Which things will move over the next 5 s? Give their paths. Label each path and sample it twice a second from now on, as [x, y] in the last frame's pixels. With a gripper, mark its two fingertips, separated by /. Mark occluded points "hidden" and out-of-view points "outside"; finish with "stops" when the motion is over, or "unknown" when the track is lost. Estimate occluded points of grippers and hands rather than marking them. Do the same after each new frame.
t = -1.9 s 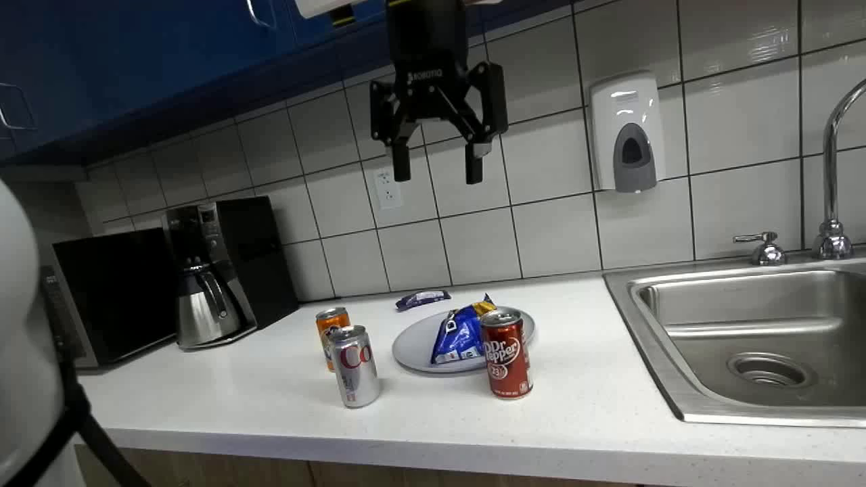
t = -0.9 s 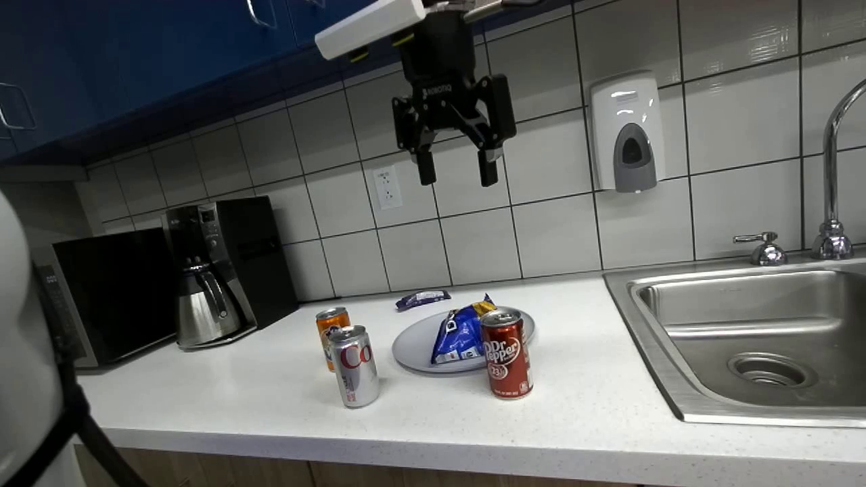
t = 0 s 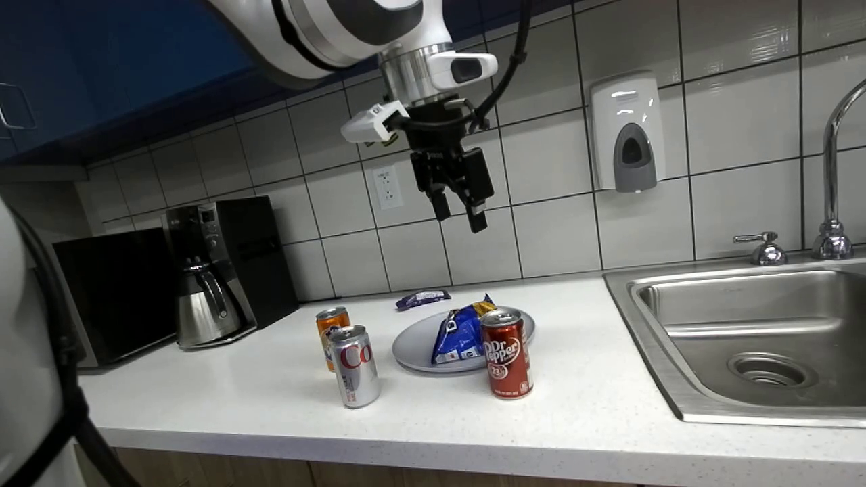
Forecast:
blue chip bag: [465, 333] [465, 333] [465, 333] [465, 333] [465, 333] [465, 333] [465, 333] [468, 328] [474, 313] [480, 298] [501, 277]
gripper: [481, 229]/[445, 220] [475, 251]/[447, 237] [475, 271]/[452, 253] [474, 294]/[453, 275] [474, 309]/[454, 289] [478, 314]/[458, 294] [480, 316]/[465, 302] [476, 313]/[474, 311] [475, 310]/[475, 310] [478, 281]/[478, 281] [500, 258]/[500, 257]

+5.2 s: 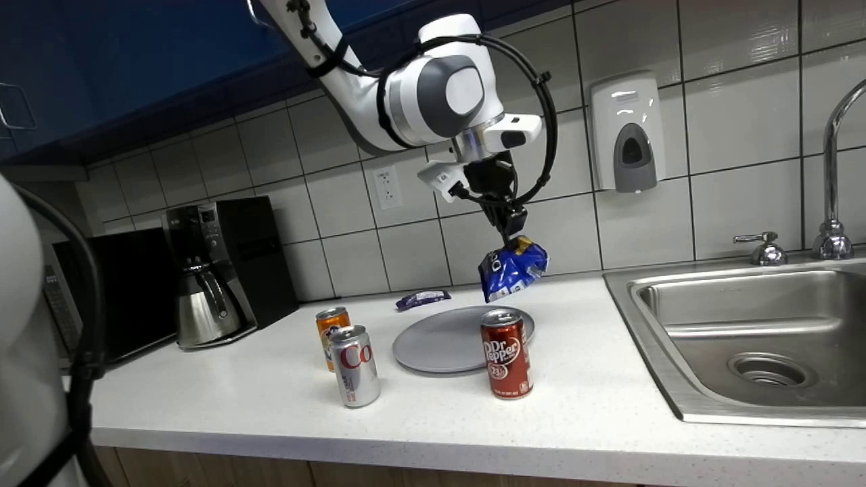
blue chip bag: [513, 268] [543, 268] [560, 275] [563, 283] [566, 291] stops
gripper: [514, 249]/[513, 249] [546, 250]/[546, 249] [562, 258]/[562, 258] [565, 265]/[565, 265] [571, 270]/[560, 265] [575, 262]/[549, 250] [561, 267]/[531, 253] [543, 281]/[513, 263] [540, 295]/[510, 273] [530, 313]/[502, 287] [520, 324]/[496, 295]

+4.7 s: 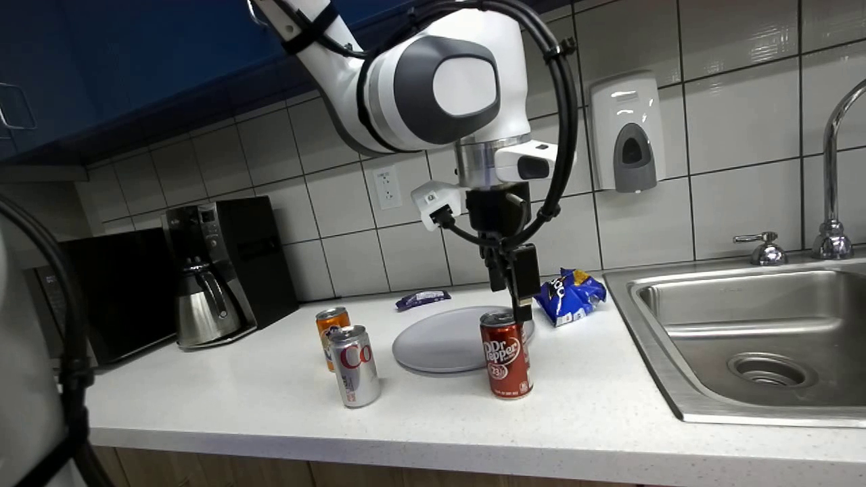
red Dr Pepper can: [506, 354] [506, 354] [506, 354] [506, 354] [506, 354] [506, 354] [507, 354] [509, 345] [507, 323] [505, 301] [504, 300]
gripper: [525, 320]/[498, 293] [518, 329]/[496, 298] [511, 339]/[491, 306] [510, 341]/[490, 308] [514, 346]/[493, 313] [515, 355]/[494, 323] [514, 355]/[499, 333] [516, 347]/[501, 326] [514, 323]/[498, 305] [512, 297]/[495, 283] [512, 296]/[494, 284]

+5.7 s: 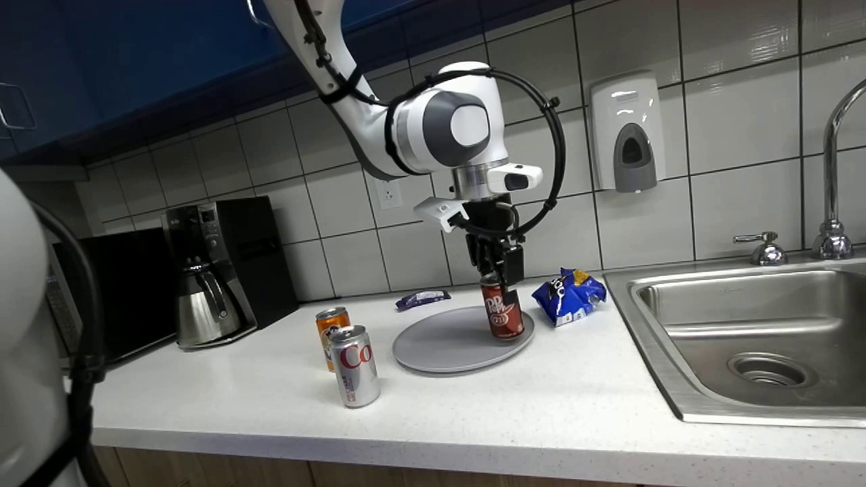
gripper: [510, 303]/[491, 293] [513, 304]/[488, 291] [514, 286]/[484, 272] [496, 267]/[465, 256] [470, 265]/[437, 257] [446, 263]/[412, 258] [423, 261]/[391, 257] [401, 264]/[369, 261] [385, 272]/[352, 270] [379, 280]/[346, 278] [369, 291]/[335, 290]

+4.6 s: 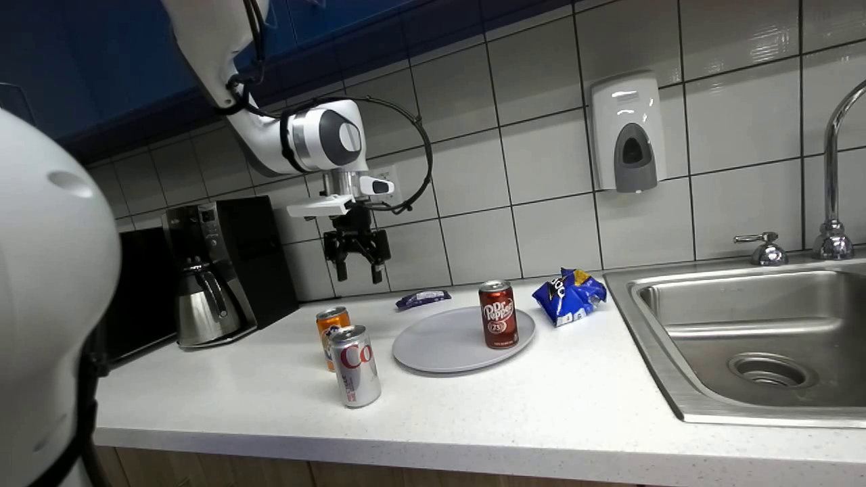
orange Fanta can: [337, 340] [337, 340] [337, 340] [337, 340] [337, 340] [337, 340] [337, 340] [337, 340] [334, 340] [337, 327] [355, 307]
gripper: [377, 281]/[344, 280] [367, 295]/[333, 293] [363, 310]/[328, 308] [362, 318]/[326, 316] [360, 325]/[324, 322] [358, 326]/[321, 324] [357, 329]/[320, 326] [354, 331]/[317, 329] [347, 334]/[323, 332] [349, 323]/[324, 321] [366, 302]/[341, 302]

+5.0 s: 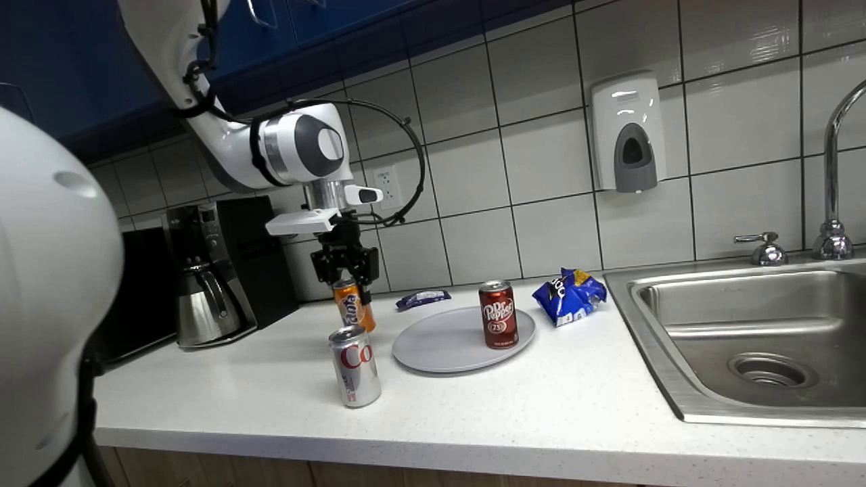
orange Fanta can: [355, 307] [385, 293] [409, 295] [424, 300] [433, 304] stops
gripper: [366, 302]/[341, 302] [396, 286]/[372, 286] [421, 290]/[397, 290] [438, 295]/[415, 294] [447, 299]/[423, 299] [454, 289]/[420, 289] [454, 273]/[420, 273] [445, 259]/[411, 259] [433, 262]/[396, 261] [424, 267]/[385, 267] [418, 275]/[378, 274]

